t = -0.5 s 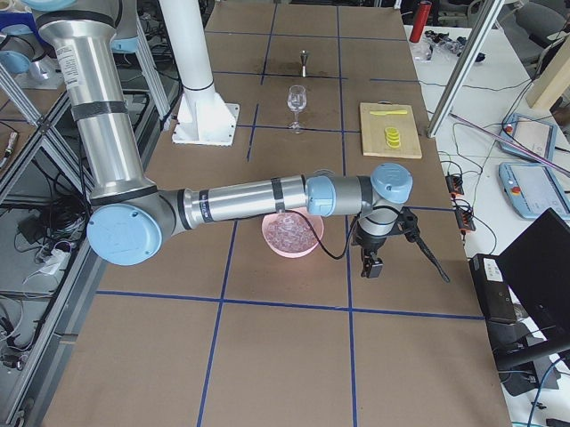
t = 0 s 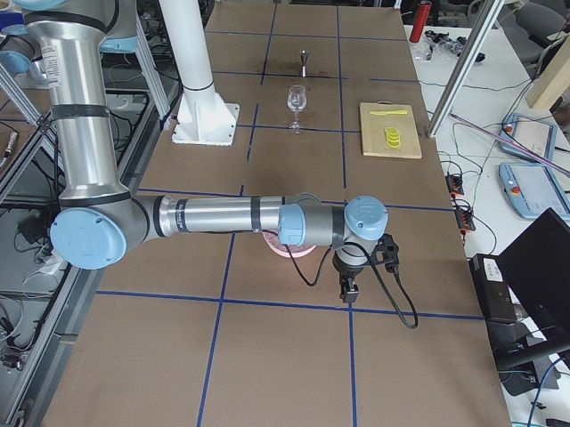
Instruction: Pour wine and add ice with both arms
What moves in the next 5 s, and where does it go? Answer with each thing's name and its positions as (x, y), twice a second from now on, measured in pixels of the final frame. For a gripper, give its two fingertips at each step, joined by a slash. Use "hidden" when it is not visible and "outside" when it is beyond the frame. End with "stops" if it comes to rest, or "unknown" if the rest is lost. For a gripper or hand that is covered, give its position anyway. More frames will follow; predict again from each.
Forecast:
robot's right gripper: (338, 264)/(343, 295) (332, 267)/(332, 299) stops

